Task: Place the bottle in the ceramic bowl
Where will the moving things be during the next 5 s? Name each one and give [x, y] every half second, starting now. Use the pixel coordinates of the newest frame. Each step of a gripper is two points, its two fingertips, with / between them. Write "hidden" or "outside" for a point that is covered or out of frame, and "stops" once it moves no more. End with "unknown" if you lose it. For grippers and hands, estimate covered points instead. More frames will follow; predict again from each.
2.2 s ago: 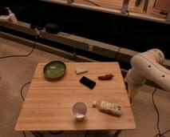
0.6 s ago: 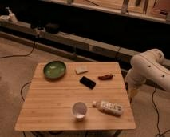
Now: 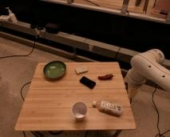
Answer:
plastic bottle with white cap: [109, 108] [109, 108] [109, 108] [109, 108] [109, 108] [108, 109] [108, 105] [109, 86] [104, 65] [99, 60] [92, 56]
robot's right gripper: [130, 98]/[126, 82] [120, 104]/[116, 88] [118, 112]/[116, 97] [115, 115]/[114, 100] [113, 118]/[112, 102] [115, 114]/[115, 105] [114, 109]/[114, 108] [116, 90]/[116, 89] [110, 67]/[111, 66] [108, 59]/[108, 57] [97, 60]/[97, 59]

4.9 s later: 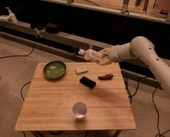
plastic bottle with white cap: [94, 57] [85, 56] [76, 56] [71, 56] [70, 58] [68, 56] [64, 51] [58, 46] [53, 49] [48, 56] [49, 59]
robot's right gripper: [101, 60]/[101, 59] [84, 59]/[84, 58] [81, 56]/[81, 55] [76, 59]/[76, 59] [76, 60]/[76, 59] [77, 58]/[77, 57] [73, 53]/[72, 52] [66, 47]/[66, 46] [60, 48]/[60, 47] [55, 57]/[55, 56] [58, 60]/[57, 59]

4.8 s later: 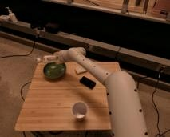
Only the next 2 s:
plastic bottle with white cap: [49, 59] [50, 60] [49, 62] [50, 65] [50, 66]
robot's right gripper: [57, 60]/[56, 59] [57, 61]/[57, 60] [56, 67]/[55, 59] [59, 71]/[56, 57] [59, 71]/[56, 57]

